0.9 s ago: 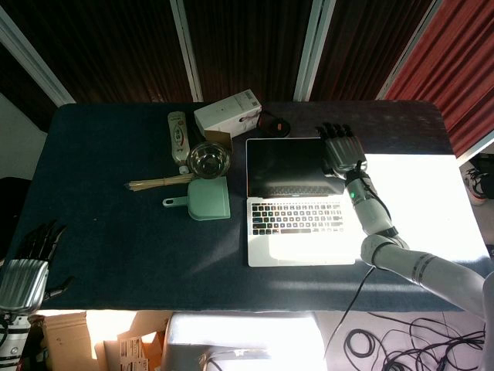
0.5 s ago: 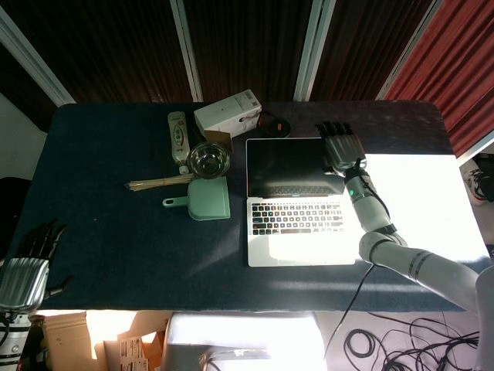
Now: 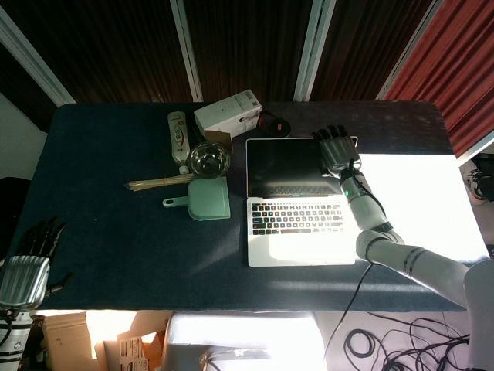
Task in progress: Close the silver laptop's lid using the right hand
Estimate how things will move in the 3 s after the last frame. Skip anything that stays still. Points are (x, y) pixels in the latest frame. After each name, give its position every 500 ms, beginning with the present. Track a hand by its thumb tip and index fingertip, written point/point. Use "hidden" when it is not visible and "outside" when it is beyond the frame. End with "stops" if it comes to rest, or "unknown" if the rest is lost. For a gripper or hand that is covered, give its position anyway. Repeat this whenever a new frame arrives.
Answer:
silver laptop: (301, 202) (300, 206) (302, 223) (304, 230) stops
left robot hand: (73, 274)/(66, 223) (73, 273)/(65, 223) (79, 276)/(75, 225) (82, 278)/(80, 227) (82, 278)/(81, 227) (81, 279)/(79, 228) (79, 280)/(76, 229)
right robot hand: (321, 162)/(312, 134) (319, 167)/(310, 141) (328, 200)/(312, 174) (337, 232)/(318, 208) (343, 259)/(325, 236) (345, 269)/(328, 247) (358, 258)/(341, 229)

